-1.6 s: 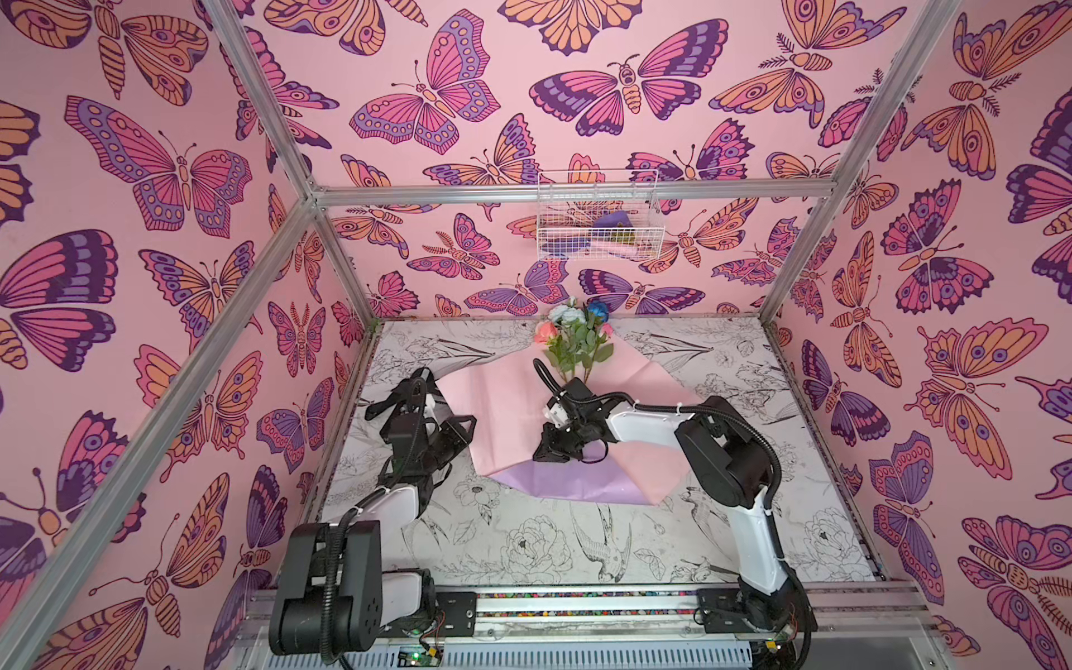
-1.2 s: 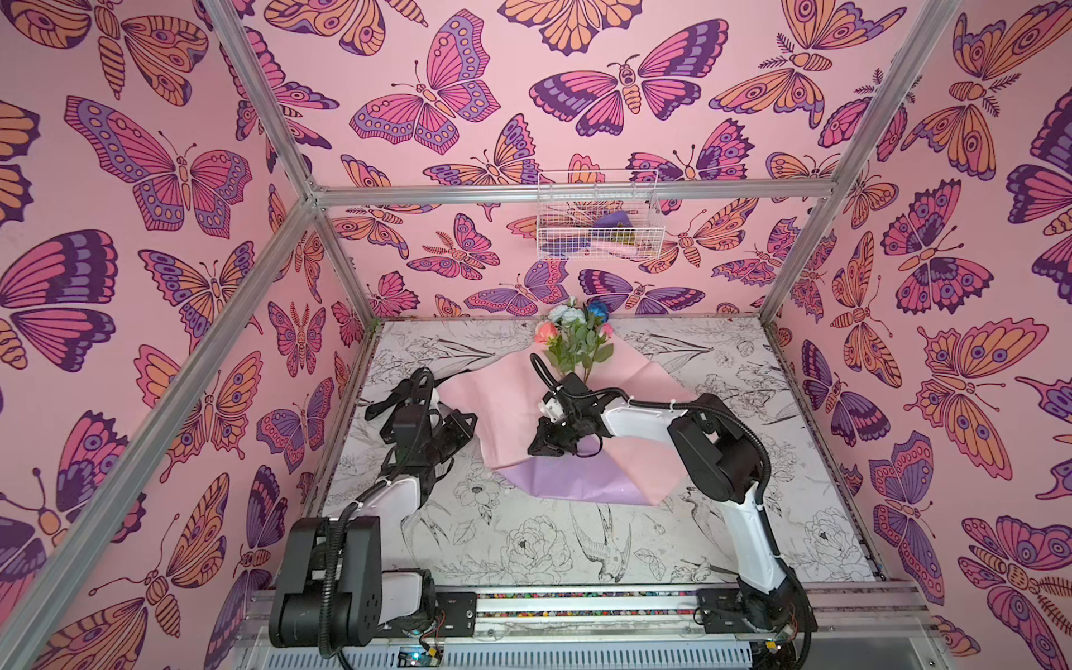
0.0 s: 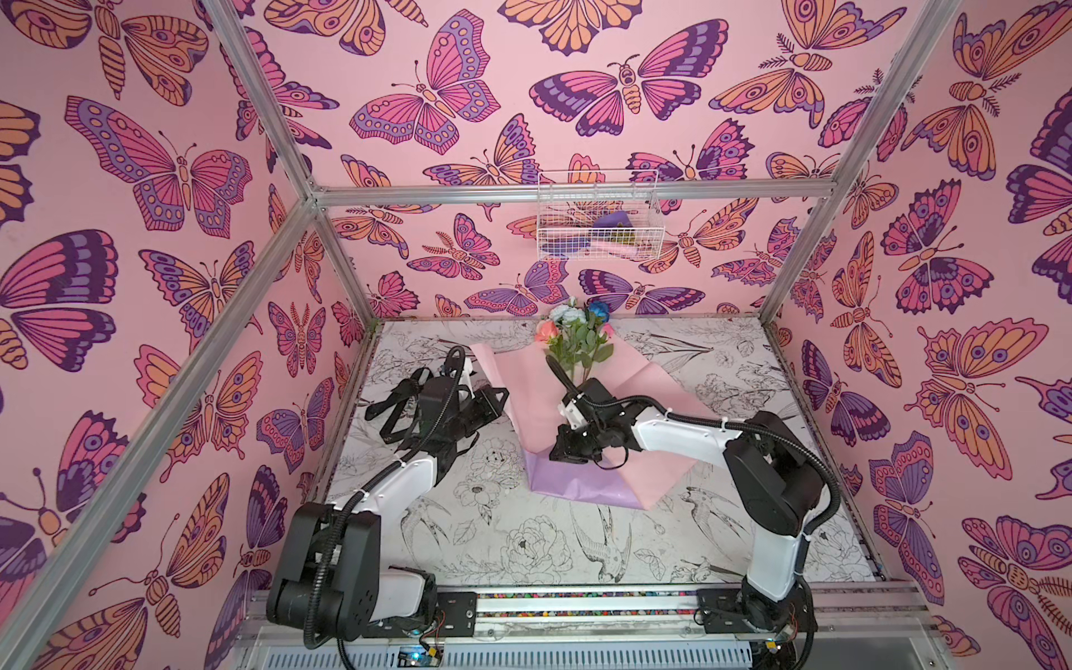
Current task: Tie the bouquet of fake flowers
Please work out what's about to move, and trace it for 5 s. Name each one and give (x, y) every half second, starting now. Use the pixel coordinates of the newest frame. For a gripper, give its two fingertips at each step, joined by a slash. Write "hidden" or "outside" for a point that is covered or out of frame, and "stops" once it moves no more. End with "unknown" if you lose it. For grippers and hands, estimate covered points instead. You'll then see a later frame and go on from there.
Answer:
robot's left gripper: (506, 392)/(507, 391) (528, 392)/(529, 391) (547, 397)/(548, 396) (557, 399)/(558, 399) (572, 418)/(584, 414) (556, 441)/(566, 437) (552, 474)/(558, 469) (545, 430)/(550, 426) (535, 397)/(539, 393) (526, 374)/(536, 366) (534, 387)/(563, 379)
robot's right gripper: (549, 457)/(553, 458) (531, 474)/(534, 475) (542, 477)/(547, 478) (571, 466)/(579, 467) (604, 451)/(617, 453) (601, 448)/(616, 449) (564, 464)/(572, 464) (559, 474)/(567, 474) (559, 477)/(566, 477) (561, 479)/(570, 479) (571, 462)/(588, 464)

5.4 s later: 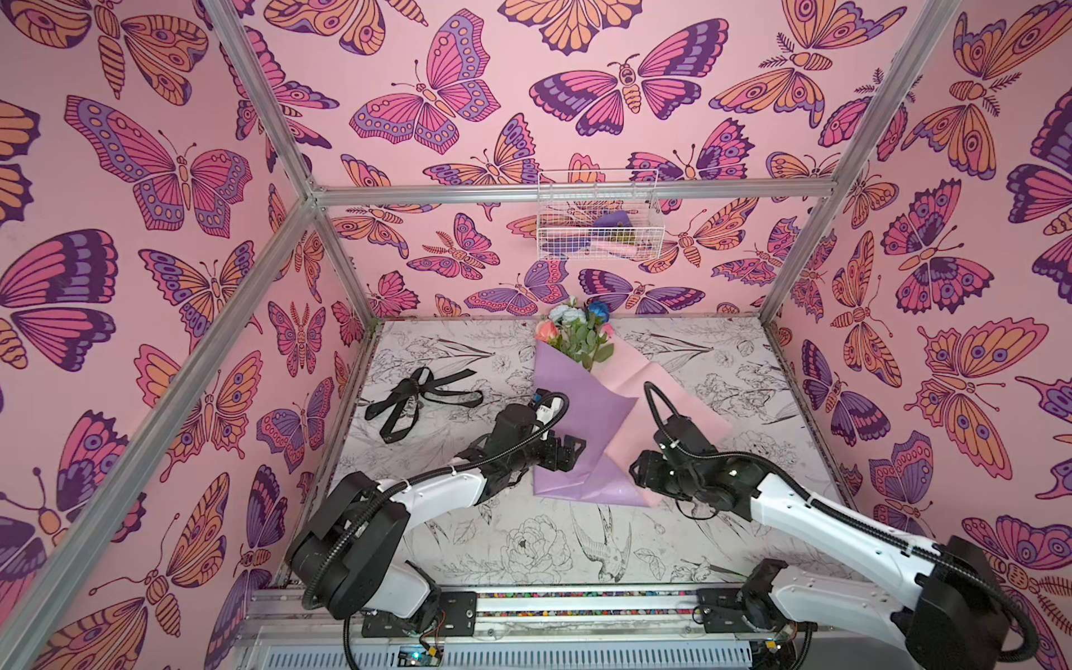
robot's left gripper: (553, 434)/(584, 444) (569, 471)/(591, 480) (576, 473)/(596, 479) (581, 473)/(601, 477) (583, 472)/(602, 476) (588, 474)/(605, 479) (607, 476)/(621, 484) (613, 479)/(621, 484) (618, 485)/(625, 489) (624, 489)/(629, 494) (614, 487)/(624, 496)
robot's right gripper: (630, 470)/(652, 478) (653, 496)/(677, 515) (636, 490)/(654, 512) (639, 471)/(659, 493) (645, 453)/(663, 469) (661, 429)/(672, 438) (674, 436)/(681, 441) (683, 449)/(683, 449) (683, 446)/(684, 447) (659, 423)/(660, 423) (622, 414)/(623, 414)

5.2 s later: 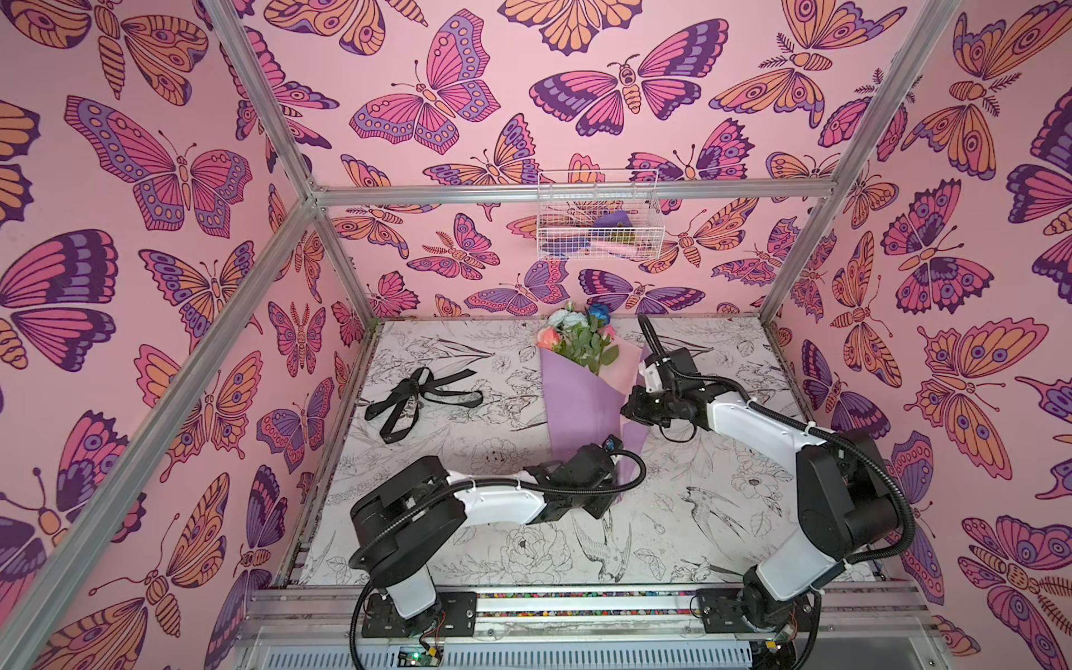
robot's left gripper: (599, 479)/(614, 492) (558, 474)/(573, 477) (566, 482)/(573, 482) (563, 483)/(570, 482) (543, 467)/(552, 464) (532, 407)/(544, 397) (534, 398)/(553, 383) (539, 366)/(555, 354) (550, 368)/(556, 364) stops
robot's right gripper: (620, 411)/(621, 411) (611, 408)/(611, 409) (587, 417)/(587, 417) (573, 428)/(573, 428) (566, 427)/(566, 427) (563, 431)/(564, 431) (563, 431)/(563, 430) (563, 431)/(563, 430) (562, 429)/(563, 429) stops

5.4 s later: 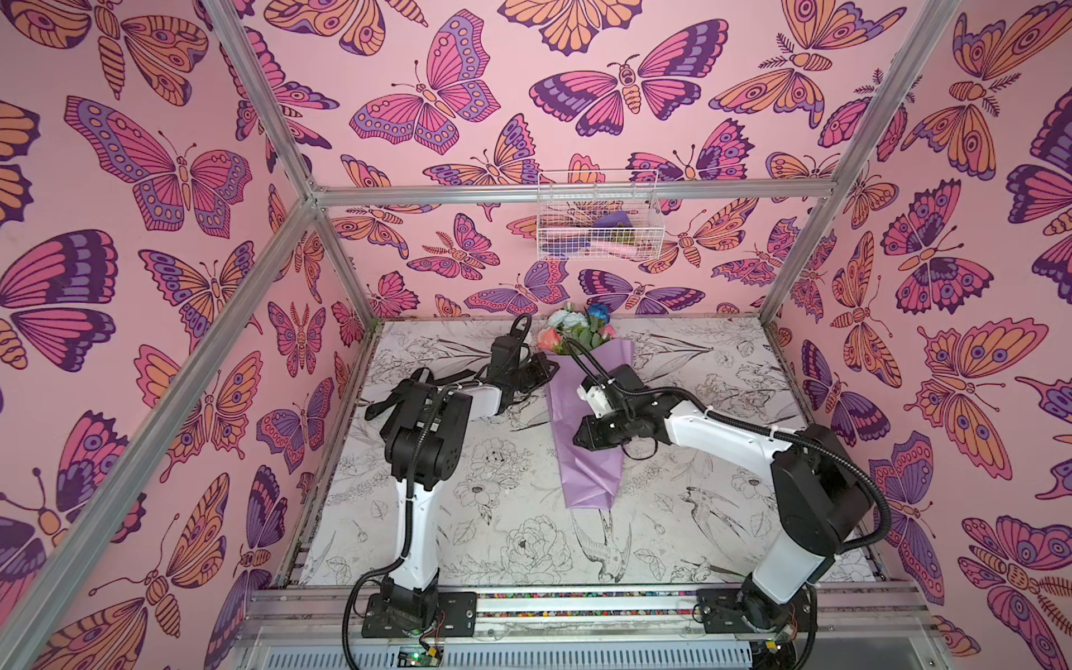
robot's right gripper: (573, 442)/(579, 441) (582, 485)/(588, 486) (593, 476)/(604, 475) (613, 502)/(633, 498) (609, 500)/(626, 496) (612, 500)/(620, 498) (600, 511)/(613, 502) (589, 510)/(606, 500) (599, 491)/(603, 489) (586, 491)/(590, 490) (585, 494)/(589, 493)

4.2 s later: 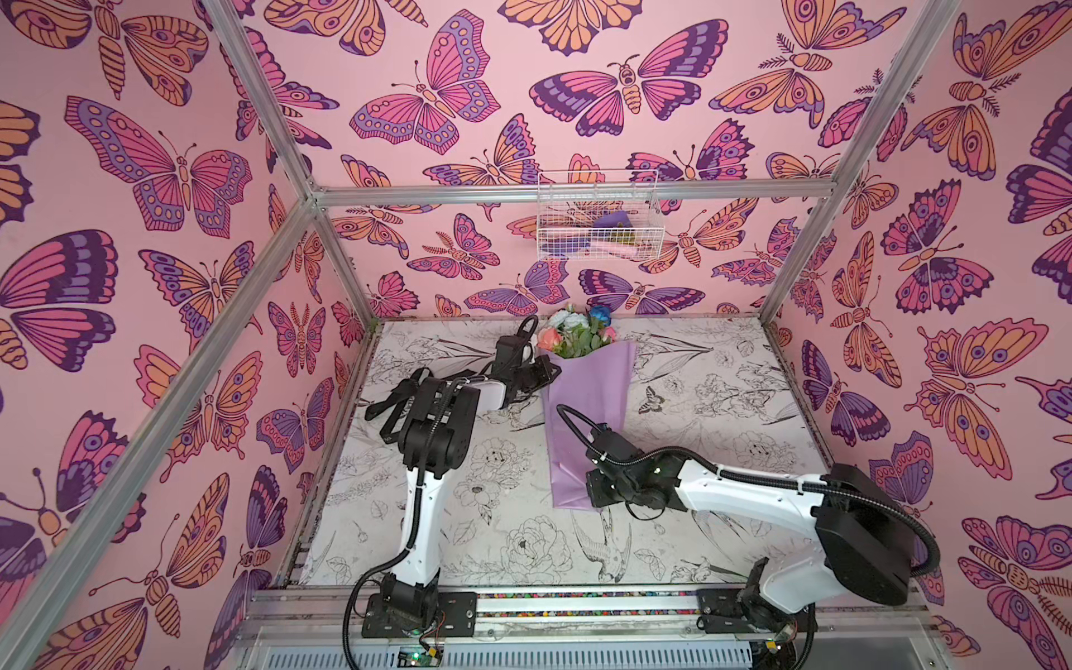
robot's left gripper: (561, 370)/(562, 370) (558, 372)/(562, 370) (531, 375)/(554, 363) (542, 440)/(560, 432) (559, 466)/(571, 462) (558, 477)/(568, 473) stops
robot's right gripper: (589, 487)/(594, 486) (585, 494)/(590, 493) (586, 494)/(589, 493) (587, 490)/(590, 490) (587, 489)/(590, 489) (587, 489)/(590, 489) (589, 486)/(593, 487) (600, 464)/(605, 465) (589, 468)/(594, 471) (594, 453)/(596, 457) (604, 419)/(610, 425)

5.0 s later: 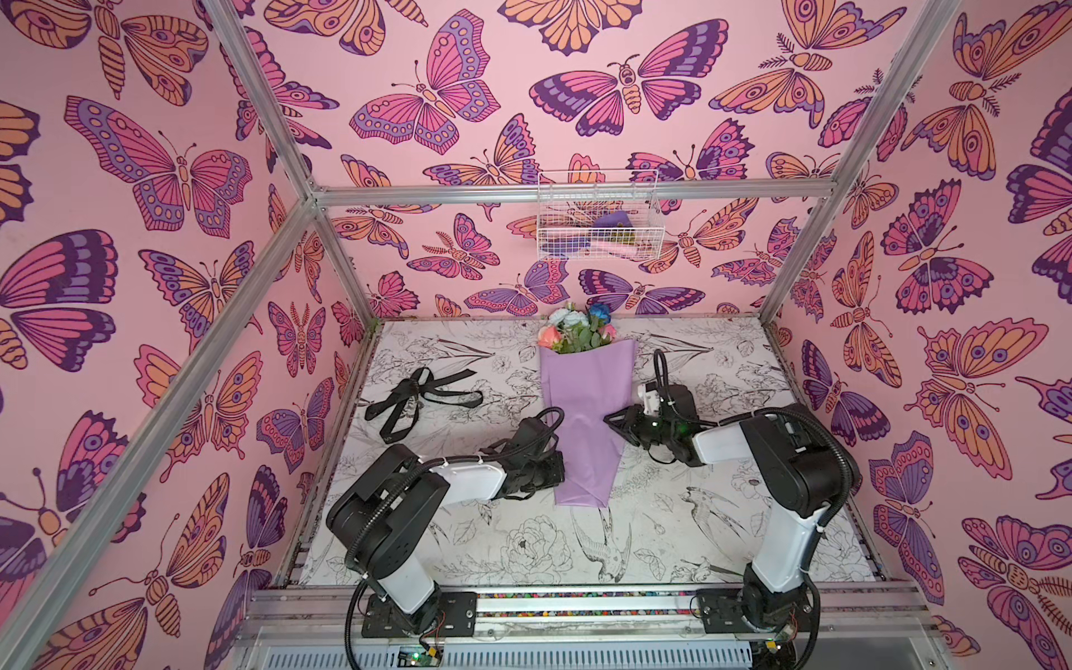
robot's left gripper: (561, 474)/(562, 473) (561, 473)/(562, 473) (561, 474)/(562, 473) (560, 475)/(561, 474) (559, 475)/(560, 475) (558, 475)/(559, 474) (545, 476)/(559, 470) (519, 438)/(551, 426) (536, 410)/(552, 403) (553, 407)/(554, 407) (536, 415)/(552, 406)
robot's right gripper: (604, 419)/(610, 425) (609, 395)/(615, 401) (621, 359)/(627, 365) (643, 336)/(651, 345) (640, 399)/(652, 409) (611, 430)/(623, 440) (600, 420)/(608, 426) (601, 420)/(608, 425) (597, 413)/(605, 419) (586, 403)/(594, 409) (604, 407)/(604, 408)

